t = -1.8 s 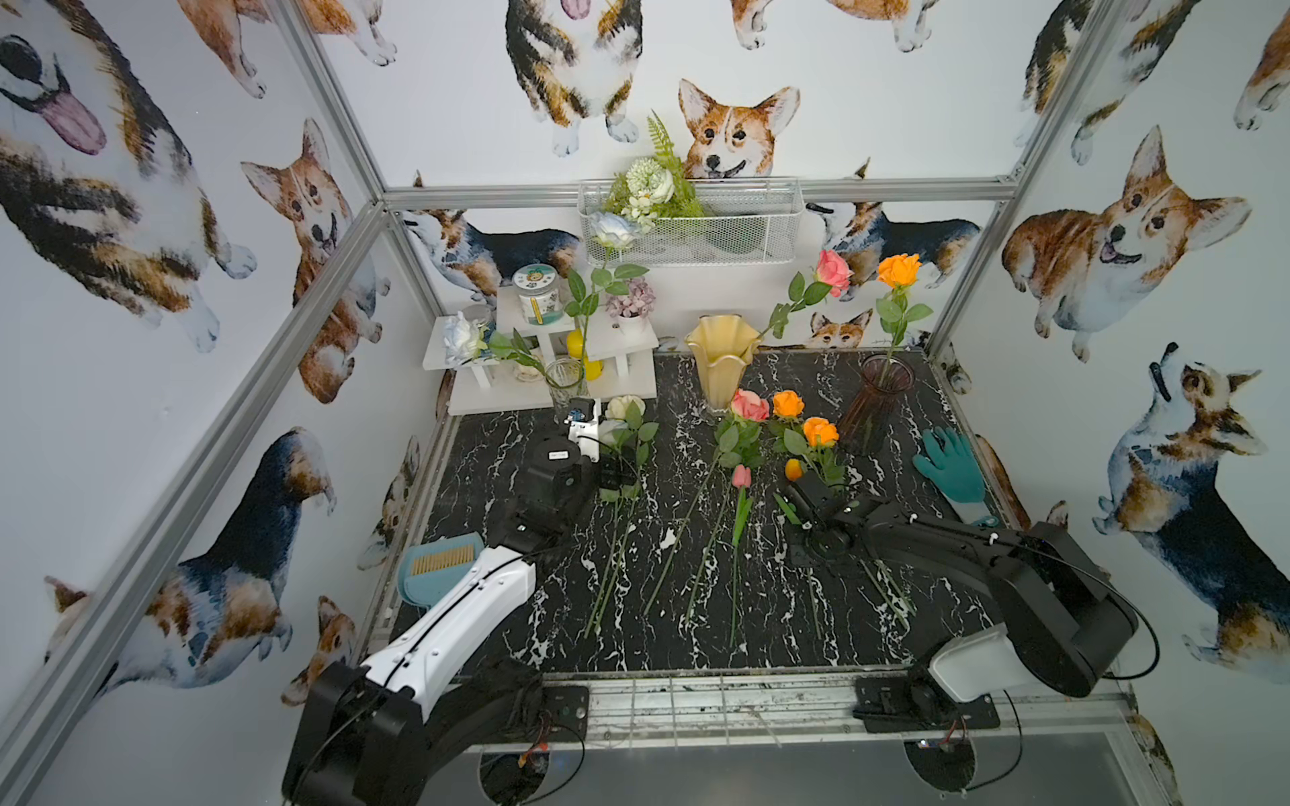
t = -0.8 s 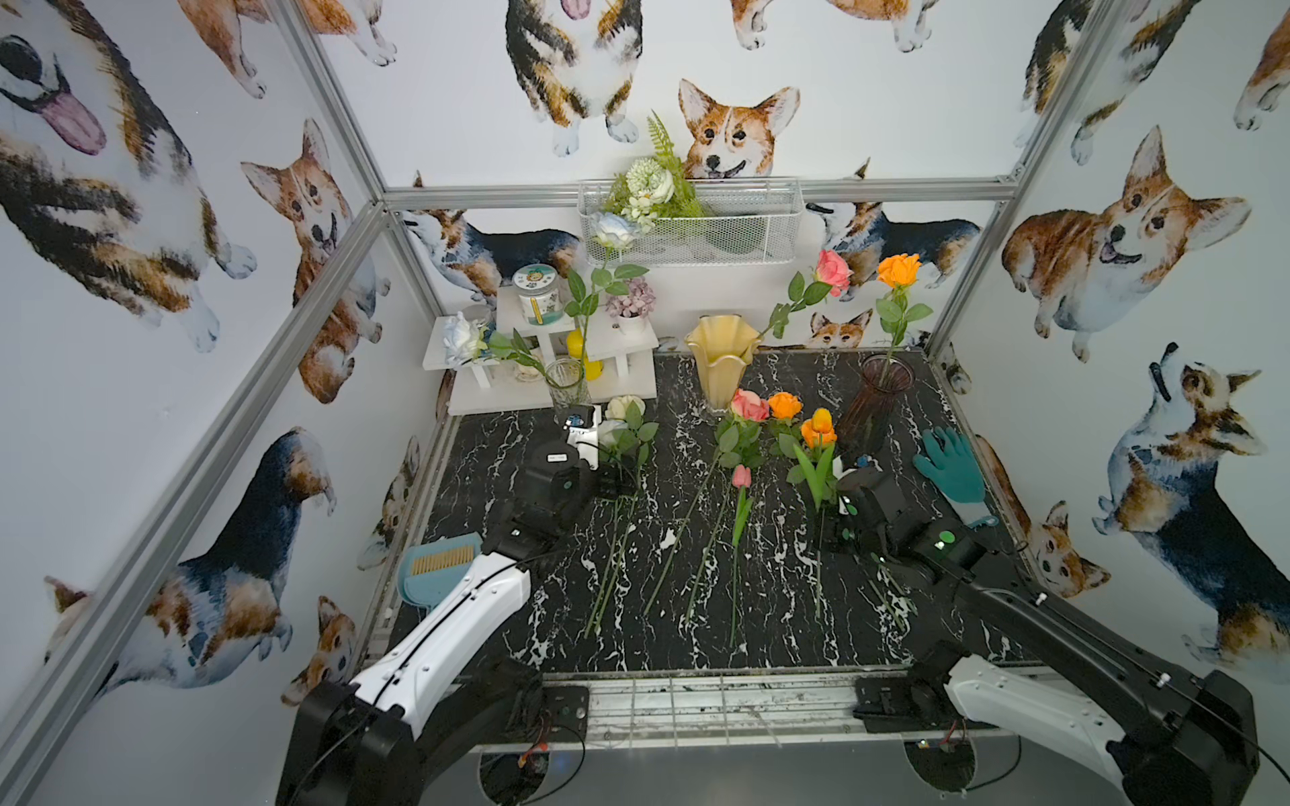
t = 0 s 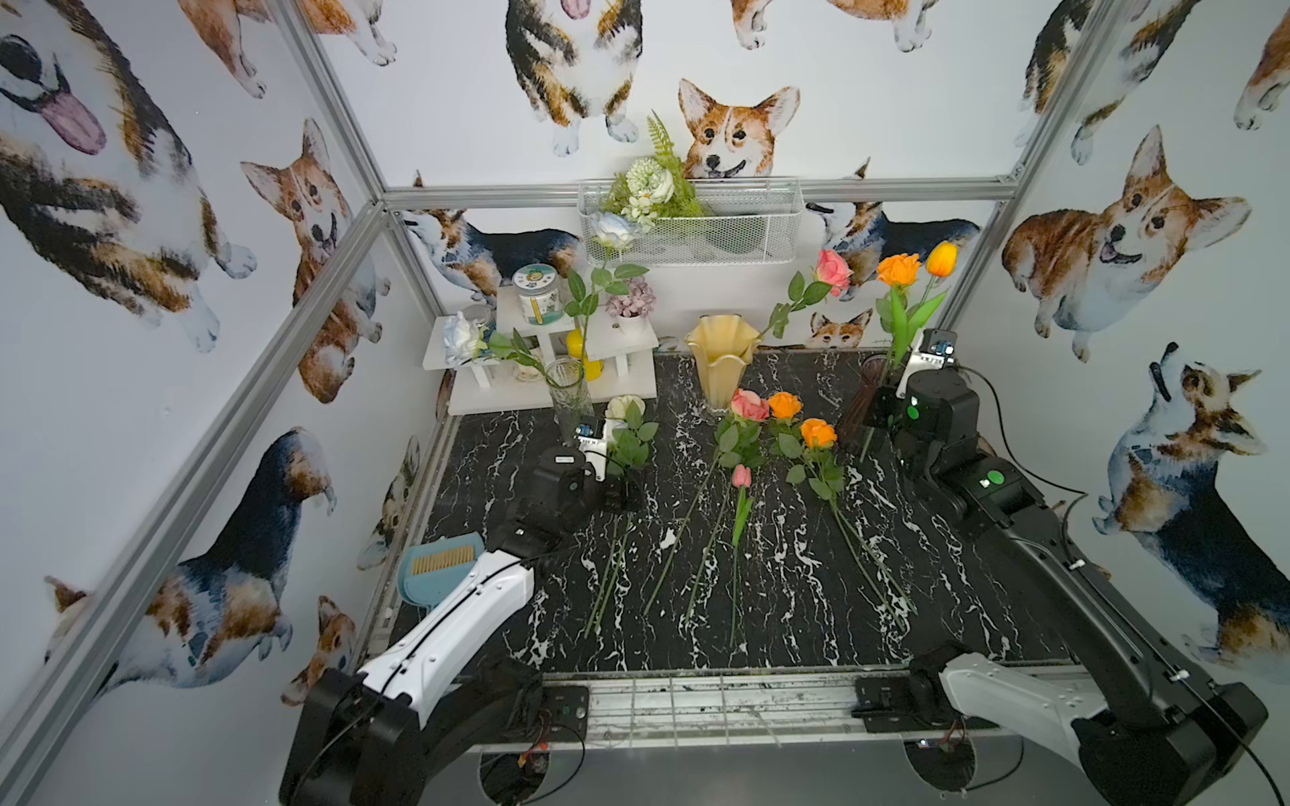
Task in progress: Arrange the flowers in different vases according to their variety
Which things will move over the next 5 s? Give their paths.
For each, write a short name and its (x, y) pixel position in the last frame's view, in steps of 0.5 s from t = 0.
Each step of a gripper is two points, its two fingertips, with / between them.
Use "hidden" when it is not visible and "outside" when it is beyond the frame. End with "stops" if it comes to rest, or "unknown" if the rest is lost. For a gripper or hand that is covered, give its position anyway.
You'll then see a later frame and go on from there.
orange tulip: (905, 328) (952, 268) (951, 272) (923, 328) (910, 366) (907, 375) stops
large pink rose: (718, 472) (718, 472) (718, 472) (718, 472) (718, 472) (718, 472) (718, 472) (718, 472) (718, 472) (724, 461) (735, 444)
left gripper: (641, 484)/(637, 508) (644, 487)/(640, 511) (645, 489)/(641, 513) (650, 491)/(645, 517) (669, 490)/(661, 516) (696, 477)/(684, 503) (720, 464)/(704, 489) (721, 464)/(708, 484) (721, 465)/(712, 479) stops
right gripper: (875, 411)/(879, 403) (900, 349)/(905, 341) (898, 345)/(902, 336) (888, 361)/(890, 339) (882, 368)/(885, 340) (877, 396)/(880, 368) (873, 425)/(875, 397) (874, 433)/(877, 405) (874, 442)/(878, 414) (868, 457)/(872, 429) (856, 478)/(860, 449)

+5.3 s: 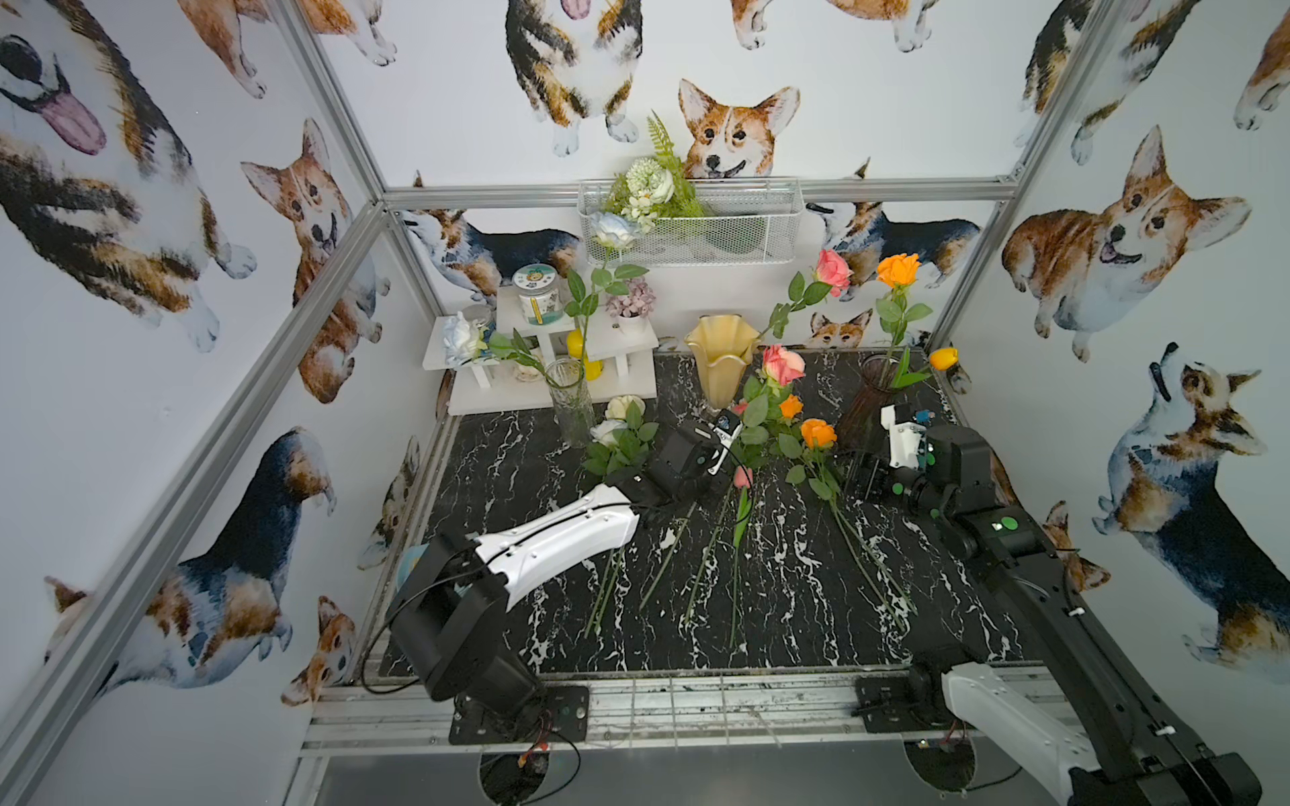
large pink rose: (742, 433) (747, 370) (741, 343) (739, 336) (753, 294) (776, 208) (788, 135) (755, 193) (736, 288) (707, 332) (676, 335)
left gripper: (728, 465)/(722, 474) (724, 454)/(719, 462) (720, 447)/(716, 455) (713, 446)/(708, 463) (691, 452)/(685, 482) (655, 474)/(649, 500) (652, 485)/(646, 510) (651, 488)/(645, 512) (651, 490)/(645, 514) (647, 490)/(643, 514) (635, 491)/(630, 515)
right gripper: (849, 490)/(853, 461) (771, 509)/(774, 480) (719, 500)/(721, 477) (711, 480)/(713, 469) (725, 436)/(727, 428) (754, 347)/(756, 339) (762, 276)/(764, 268) (746, 314)/(748, 305) (732, 343)/(732, 314) (726, 375)/(728, 347) (738, 418)/(740, 389)

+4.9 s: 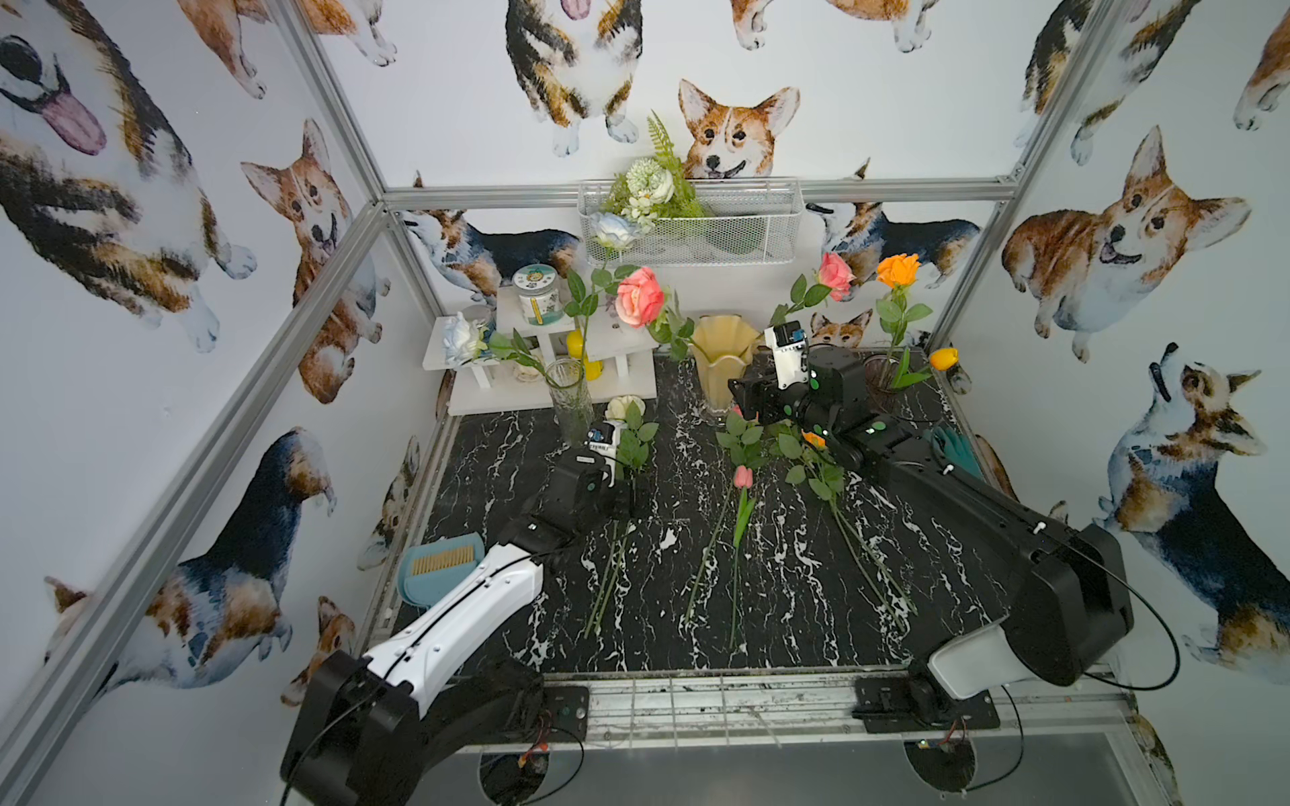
large pink rose: (669, 330) (695, 347) (677, 345) stops
bluish white rose: (613, 504) (613, 504) (613, 504) (613, 504) (613, 504) (612, 504) (606, 502) (600, 480) (577, 427) (546, 343) (518, 258)
left gripper: (639, 490)/(635, 514) (623, 496)/(615, 518) (623, 508)/(605, 528) (627, 520)/(602, 535) (626, 517)/(599, 529) (621, 512)/(599, 521) (610, 511)/(602, 515) (604, 503)/(597, 510) (587, 486)/(583, 494) (574, 447)/(570, 455) (566, 375)/(564, 383)
right gripper: (732, 409)/(734, 381) (754, 441)/(756, 413) (768, 461)/(770, 433) (770, 466)/(772, 438) (773, 468)/(775, 440) (779, 470)/(781, 442) (783, 478)/(785, 450) (778, 492)/(780, 466) (778, 496)/(780, 469) stops

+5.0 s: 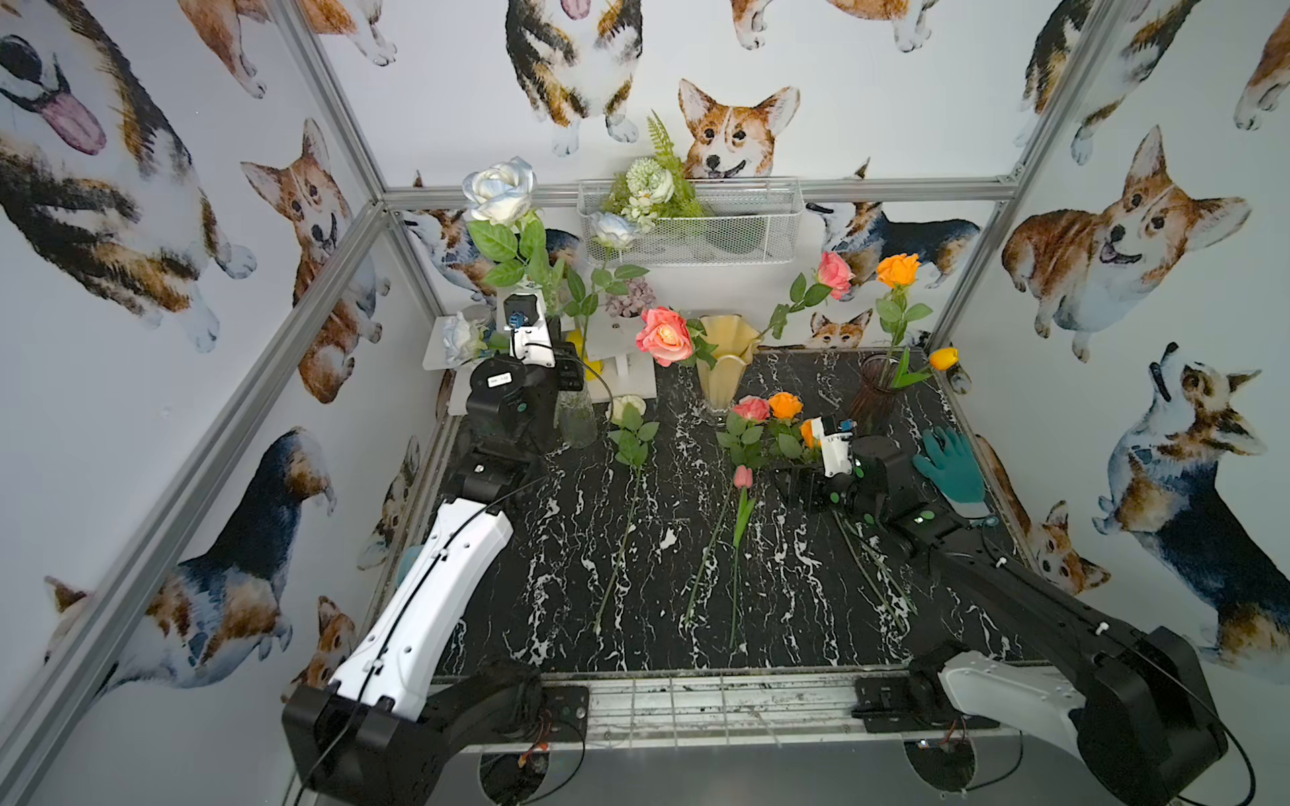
bluish white rose: (518, 258) (520, 261) (522, 264) (547, 313) (563, 343) (566, 375) (584, 367) (597, 358) stops
left gripper: (566, 375)/(564, 383) (566, 363)/(563, 371) (566, 351)/(562, 359) (580, 341)/(576, 364) (590, 361)/(586, 385) (585, 404)/(581, 428) (591, 445)/(587, 470) (598, 476)/(594, 501) (601, 488)/(597, 512) stops
right gripper: (788, 498)/(790, 472) (793, 499)/(795, 472) (798, 500)/(800, 473) (802, 500)/(804, 474) (802, 502)/(804, 475) (808, 511)/(810, 485) (812, 523)/(814, 496) (819, 534)/(823, 508) (824, 543)/(834, 521) (826, 550)/(844, 533) (822, 542)/(830, 534)

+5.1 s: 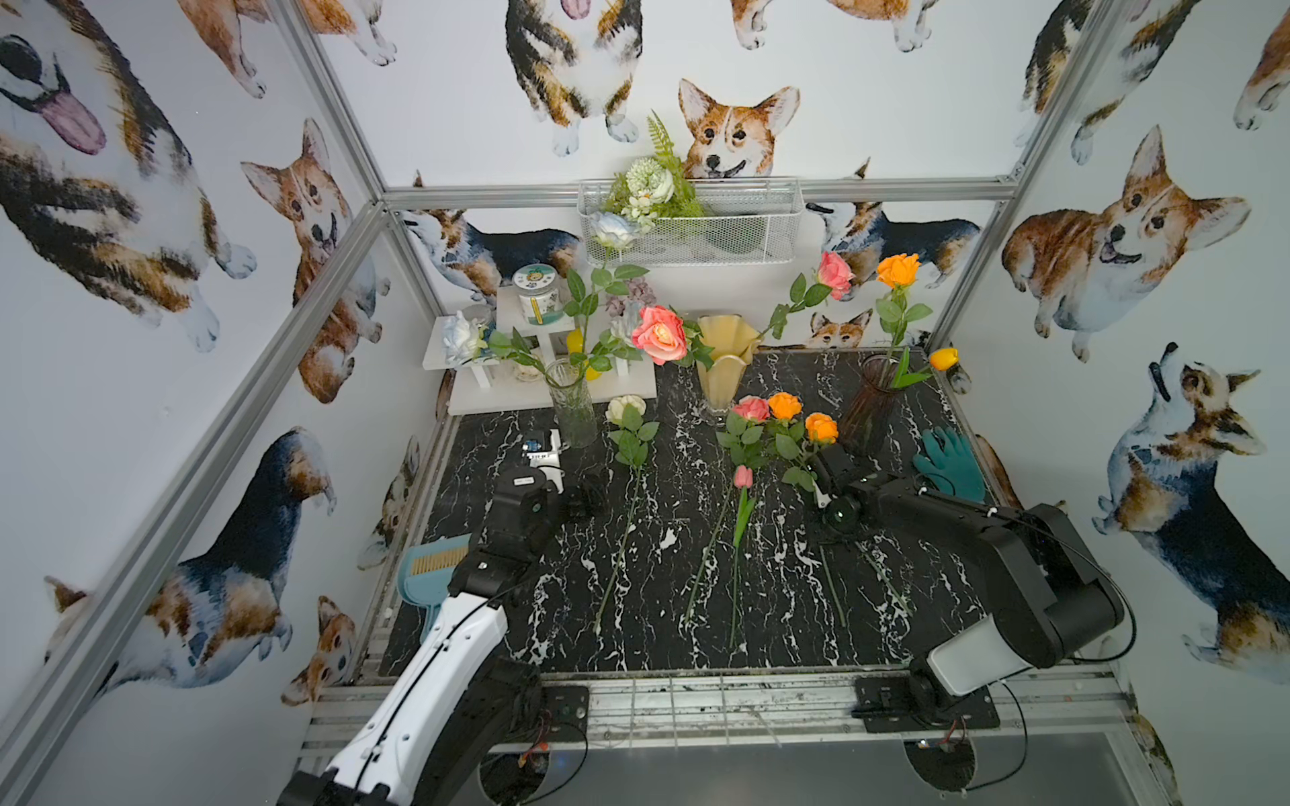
orange rose: (820, 496) (814, 494) (822, 440) (861, 368) (906, 311) (922, 278) (939, 245) (941, 255) (933, 292) (925, 330) (921, 332)
left gripper: (603, 490)/(599, 514) (603, 490)/(599, 514) (605, 491)/(601, 515) (617, 497)/(613, 521) (630, 502)/(626, 526) (632, 503)/(628, 527) (634, 503)/(630, 528) (641, 509)/(636, 534) (652, 519)/(645, 544) (663, 528)/(653, 554) (657, 532)/(643, 556)
right gripper: (820, 540)/(826, 534) (817, 532)/(823, 526) (823, 505)/(826, 497) (843, 463)/(845, 455) (865, 420)/(868, 412) (872, 386)/(875, 378) (878, 352)/(882, 344) (874, 350)/(878, 337) (862, 368)/(866, 348) (851, 387)/(855, 359) (821, 452)/(825, 424)

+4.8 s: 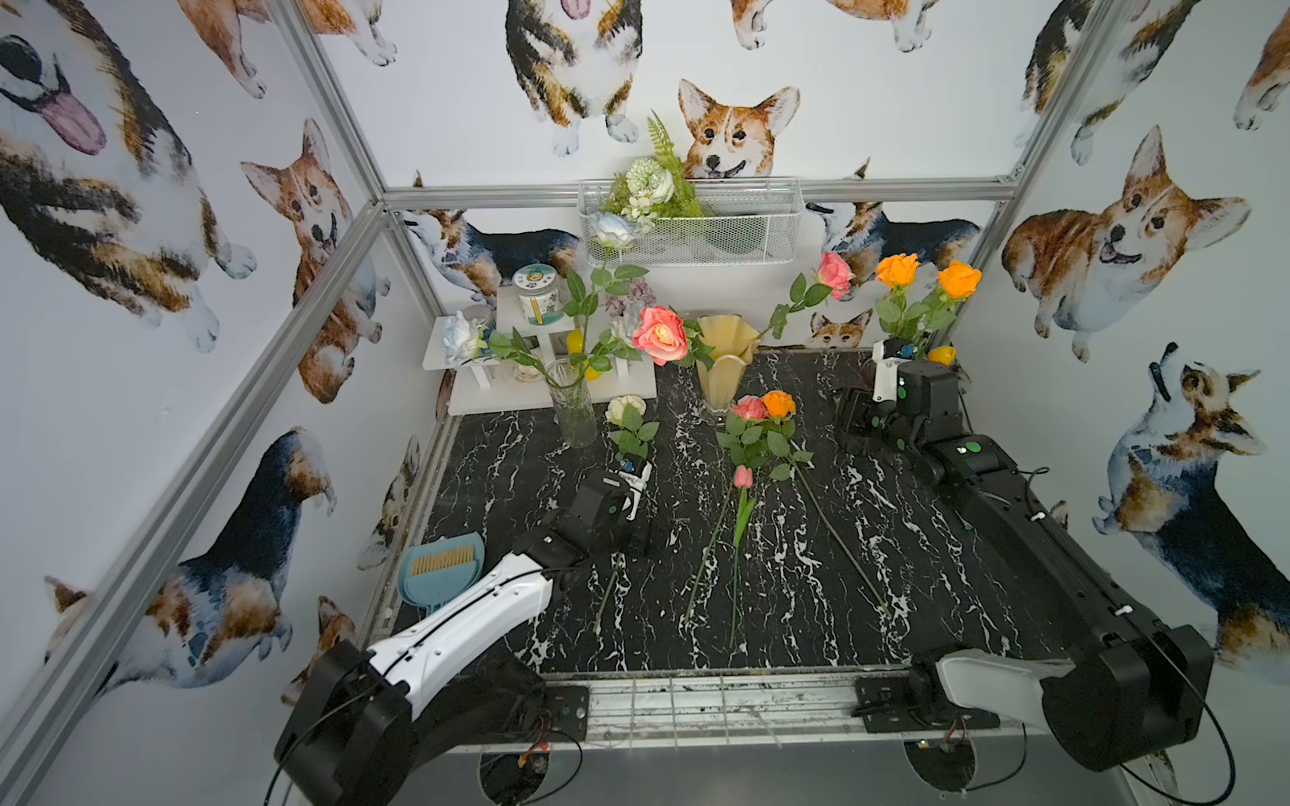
pink tulip: (740, 534) (740, 534) (740, 534) (740, 534) (740, 534) (744, 532) (720, 524) (756, 530) (778, 438) (793, 351) (776, 284)
small pink rose: (732, 476) (732, 476) (732, 476) (732, 476) (732, 476) (732, 476) (718, 449) stops
right gripper: (841, 423)/(845, 395) (792, 496)/(796, 467) (756, 550)/(768, 526) (732, 564)/(752, 554) (729, 566)/(752, 560) (738, 564)/(746, 562) (722, 558)/(730, 556) (754, 556)/(762, 552) (767, 490)/(772, 484) (774, 426)/(776, 417) (754, 367)/(756, 359)

